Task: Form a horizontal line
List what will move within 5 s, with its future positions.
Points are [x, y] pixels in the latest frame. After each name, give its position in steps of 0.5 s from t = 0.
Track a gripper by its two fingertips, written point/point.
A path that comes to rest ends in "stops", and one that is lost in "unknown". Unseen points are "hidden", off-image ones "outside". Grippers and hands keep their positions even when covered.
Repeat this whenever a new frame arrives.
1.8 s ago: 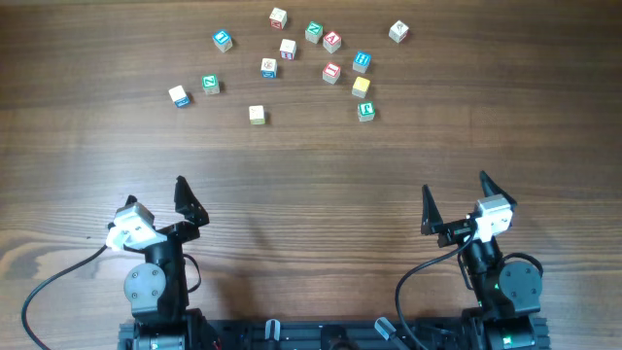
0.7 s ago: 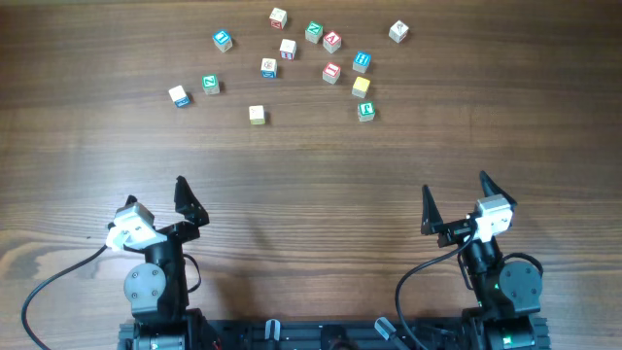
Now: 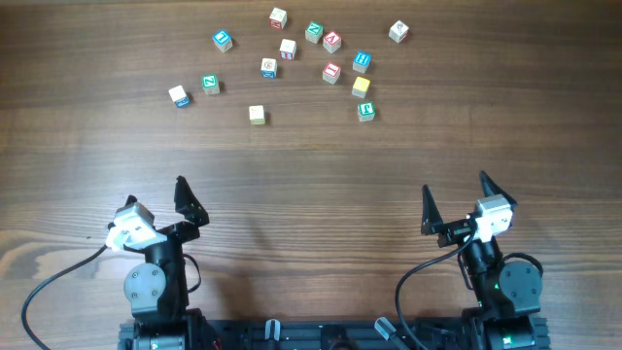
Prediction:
robot's left gripper: [134, 197]/[180, 179] [151, 196]/[196, 182] [129, 49]/[178, 23] [149, 26]/[149, 26] outside [267, 7]/[294, 5] [269, 41]/[293, 40] [278, 47]/[302, 48] [282, 48]/[299, 49] [284, 49]/[301, 50] [284, 44]/[297, 45]

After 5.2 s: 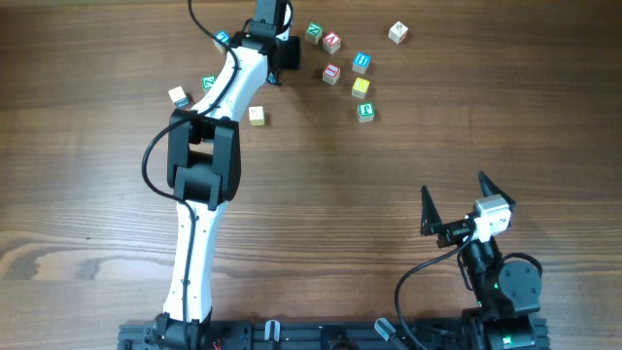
white block with red letter: hidden hidden [235, 144] [249, 166] [248, 178] hidden hidden hidden hidden hidden hidden
robot's left gripper: [280, 51]/[297, 52] [281, 20]/[290, 21] [211, 91]/[226, 90] [249, 170]/[261, 169] [238, 180]/[249, 177] [239, 181]/[250, 178] [230, 181]/[259, 175] [240, 175]/[251, 173] [258, 178]/[269, 177] [263, 176]/[275, 174] [259, 174]/[282, 170]

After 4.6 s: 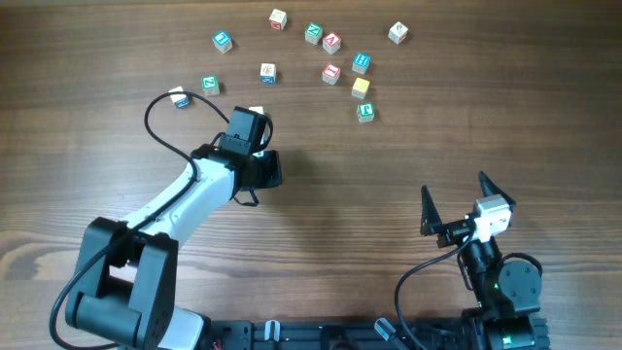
robot's left gripper: [264, 174]/[275, 173] [259, 174]/[278, 169] [251, 179]/[277, 171] [258, 175]/[284, 172] [256, 173]/[279, 169] [257, 173]/[279, 170] [258, 175]/[278, 171] [259, 178]/[276, 175] [260, 173]/[279, 171] [226, 102]/[266, 99] [178, 24]/[220, 13]

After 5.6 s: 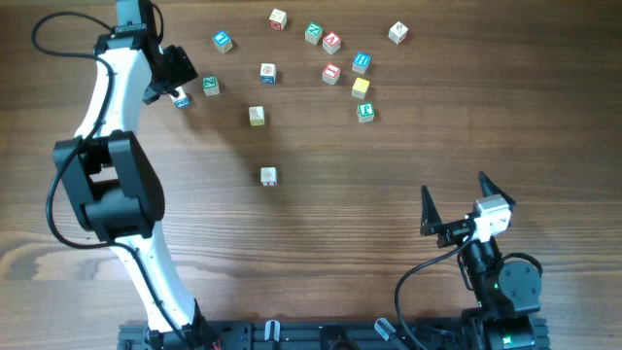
white block with blue side: [179, 96] [179, 97] [179, 98] [179, 98] [178, 98] [178, 99] [179, 100] [174, 97] [166, 91] [194, 141] [230, 178]
robot's left gripper: [161, 91]/[189, 76] [170, 101]/[187, 92] [172, 99]/[185, 93] [172, 100]/[185, 93] [172, 100]/[185, 93] [146, 76]/[167, 65] [162, 95]/[184, 84] [173, 98]/[185, 93] [167, 89]/[175, 85] [189, 147]/[197, 142] [234, 185]/[245, 183]

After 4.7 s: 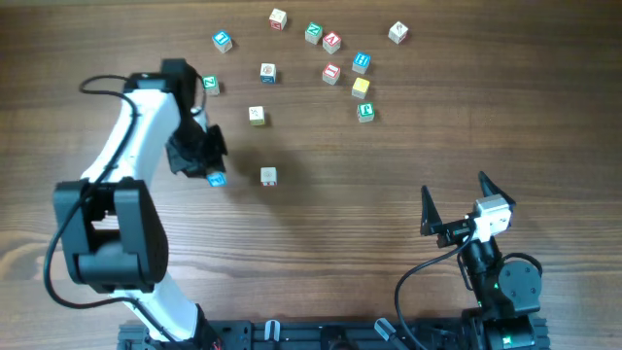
white block with blue side: [215, 176] [240, 180] [241, 172] [241, 173] [241, 174] [241, 175] [241, 175] [244, 175] [248, 177] stops
robot's left gripper: [212, 175]/[222, 172] [236, 179]/[247, 177] [235, 169]/[249, 167] [233, 159]/[250, 158] [238, 158]/[242, 157] [238, 163]/[243, 162] [233, 147]/[238, 146] [231, 169]/[234, 169] [234, 178]/[237, 177] [240, 177]/[241, 177] [240, 175]/[241, 175]

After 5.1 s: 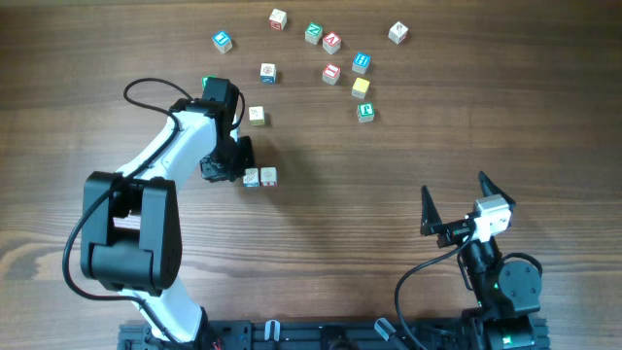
robot's left gripper: [241, 175]/[241, 175] [241, 174]/[242, 174] [244, 174]/[244, 174] [250, 173]/[250, 173] [237, 154]/[239, 153] [152, 80]/[193, 60] [145, 83]/[186, 62] stops
robot's right gripper: [424, 187]/[477, 173] [424, 187]/[477, 173] [424, 187]/[477, 173] [424, 187]/[477, 173] [424, 187]/[477, 173] [424, 187]/[477, 173] [424, 187]/[477, 173] [424, 187]/[477, 172] [427, 184]/[484, 164] [450, 117]/[517, 93] outside

